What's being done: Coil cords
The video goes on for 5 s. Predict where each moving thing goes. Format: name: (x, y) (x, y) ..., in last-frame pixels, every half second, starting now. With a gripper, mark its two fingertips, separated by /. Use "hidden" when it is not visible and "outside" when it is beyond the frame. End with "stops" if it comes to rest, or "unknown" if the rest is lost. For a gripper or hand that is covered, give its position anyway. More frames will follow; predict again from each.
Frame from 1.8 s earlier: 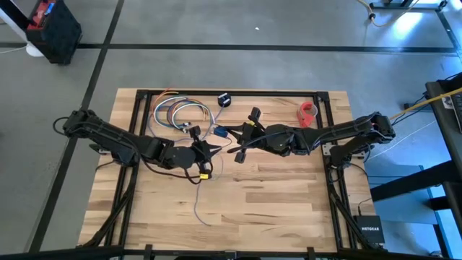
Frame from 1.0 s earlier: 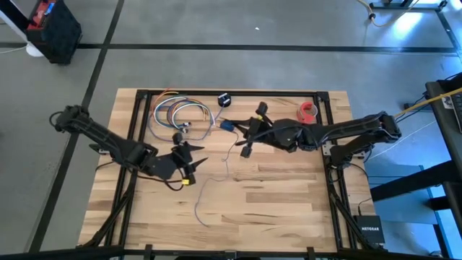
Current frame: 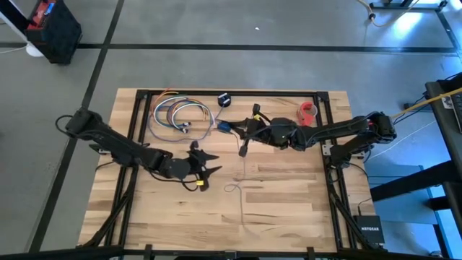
blue cord spool: (224, 127) (224, 128) (224, 128) (224, 129) (224, 132) (224, 139) (223, 139) (221, 130) (223, 127) stops
thin grey cord: (237, 184) (238, 185) (238, 185) (239, 186) (237, 185) (225, 178) (211, 168) (207, 164) (215, 160) (220, 159) (218, 157)
robot's left gripper: (219, 158)/(221, 167) (238, 154)/(239, 163) (245, 157)/(245, 166) (245, 156)/(245, 160) (241, 150)/(241, 151) (216, 142)/(216, 142) (201, 128)/(201, 128) (206, 127)/(206, 127) (227, 132)/(228, 132) (233, 139)/(234, 139) (223, 142)/(224, 149)
robot's right gripper: (226, 124)/(226, 123) (226, 124)/(226, 124) (226, 125)/(226, 125) (226, 125)/(226, 124) (226, 128)/(226, 127) (226, 133)/(226, 132) (225, 135)/(226, 135) (225, 122)/(225, 122) stops

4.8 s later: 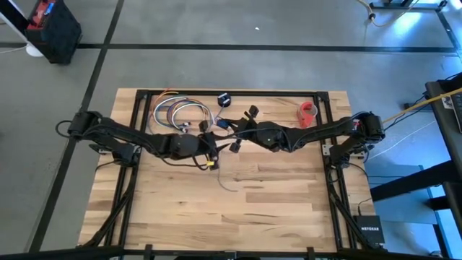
thin grey cord: (221, 160) (214, 153) (208, 146) (203, 154) (210, 158) (213, 161) (214, 163) (215, 165) (213, 164) stops
robot's left gripper: (229, 139)/(231, 143) (221, 144)/(223, 151) (209, 135)/(210, 142) (226, 145)/(226, 153) (220, 174)/(218, 180) (193, 164)/(193, 170) (182, 153)/(183, 159) (207, 147)/(209, 153) (211, 151)/(213, 156) (210, 152)/(210, 153) (190, 133)/(190, 133)

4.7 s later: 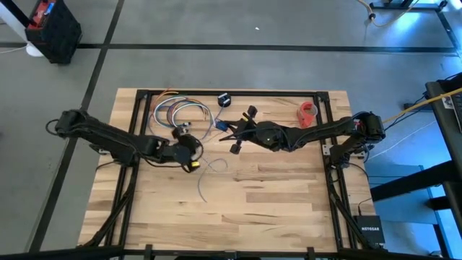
blue cord spool: (222, 126) (221, 126) (221, 126) (221, 126) (218, 131) (216, 131) (217, 131) (226, 127) (235, 123) (231, 129) (222, 129)
thin grey cord: (211, 163) (212, 162) (214, 161) (215, 160) (216, 162) (216, 161) (216, 160) (217, 155) (213, 152) (201, 149) (204, 148)
robot's left gripper: (202, 145)/(202, 145) (186, 127)/(186, 127) (205, 132)/(205, 132) (231, 139)/(231, 139) (229, 144)/(229, 145) (232, 142)/(232, 142) (226, 140)/(226, 141) (224, 145)/(224, 145) (219, 143)/(219, 143) (195, 122)/(195, 122) (204, 127)/(204, 127)
robot's right gripper: (224, 122)/(224, 121) (221, 127)/(222, 126) (224, 121)/(224, 121) (223, 122)/(223, 122) (220, 126)/(220, 126) (216, 130)/(216, 130) (215, 130)/(215, 130) (223, 120)/(223, 120) (233, 119)/(233, 119) (229, 130)/(229, 129) (223, 124)/(223, 124)

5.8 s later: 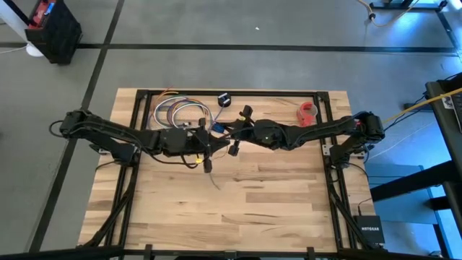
blue cord spool: (218, 128) (215, 127) (219, 121) (223, 114) (224, 118) (221, 125) (219, 132) (216, 131) (214, 130) (213, 126) (209, 126)
thin grey cord: (218, 158) (215, 157) (217, 153) (227, 137) (221, 143) (216, 141) (212, 139) (222, 145) (223, 144) stops
robot's left gripper: (229, 141)/(229, 141) (228, 142)/(228, 142) (227, 143)/(227, 144) (227, 144)/(227, 144) (219, 141)/(219, 141) (202, 130)/(202, 130) (203, 128)/(203, 128) (216, 135)/(216, 135) (223, 140)/(223, 140) stops
robot's right gripper: (219, 124)/(219, 124) (214, 123)/(214, 123) (218, 115)/(218, 115) (222, 106)/(222, 106) (224, 112)/(224, 112) (230, 121)/(230, 121) (224, 127)/(224, 127) (219, 124)/(219, 124) (218, 123)/(218, 123) (215, 119)/(215, 119) (210, 119)/(210, 119)

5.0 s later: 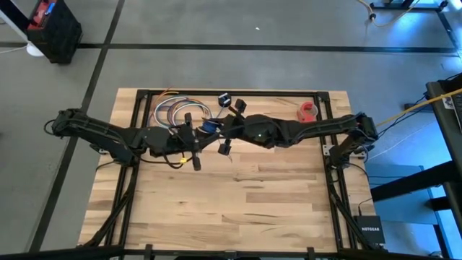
blue cord spool: (209, 126) (208, 124) (209, 118) (215, 116) (221, 125) (223, 131) (216, 130) (207, 128) (202, 127) stops
thin grey cord: (221, 141) (218, 137) (216, 132) (215, 135) (212, 136) (205, 132) (206, 136) (208, 140) stops
robot's left gripper: (221, 138)/(221, 138) (221, 138)/(221, 138) (221, 138)/(221, 138) (221, 139)/(221, 139) (212, 131)/(212, 131) (195, 122)/(195, 122) (204, 129)/(204, 129) (217, 137)/(217, 137) stops
robot's right gripper: (210, 119)/(210, 119) (207, 115)/(207, 115) (207, 109)/(207, 108) (213, 104)/(213, 104) (221, 122)/(221, 122) (227, 129)/(227, 129) (220, 121)/(220, 121) (210, 122)/(210, 122) (200, 120)/(200, 120) stops

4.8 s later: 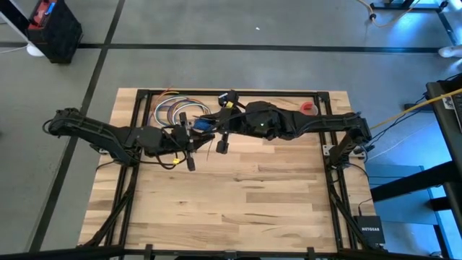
blue cord spool: (202, 125) (202, 123) (205, 118) (220, 124) (212, 131) (203, 125) (200, 121) (207, 126) (216, 133) (221, 143) (227, 153)
thin grey cord: (209, 142) (209, 139) (210, 130) (204, 124) (201, 129) (204, 130) (204, 132) (207, 137) (211, 143) (218, 149) (225, 154)
robot's left gripper: (218, 138)/(218, 138) (218, 137)/(218, 137) (217, 135)/(217, 135) (200, 120)/(200, 120) (198, 119)/(198, 119) (207, 132)/(207, 132) (211, 139)/(211, 139) (205, 145)/(205, 145) stops
robot's right gripper: (200, 118)/(200, 118) (200, 116)/(200, 116) (203, 110)/(203, 110) (219, 121)/(219, 121) (216, 125)/(216, 125) (207, 118)/(207, 118) (203, 116)/(203, 116) (205, 114)/(205, 114) (226, 130)/(226, 130) (237, 146)/(237, 146) (235, 149)/(235, 147)

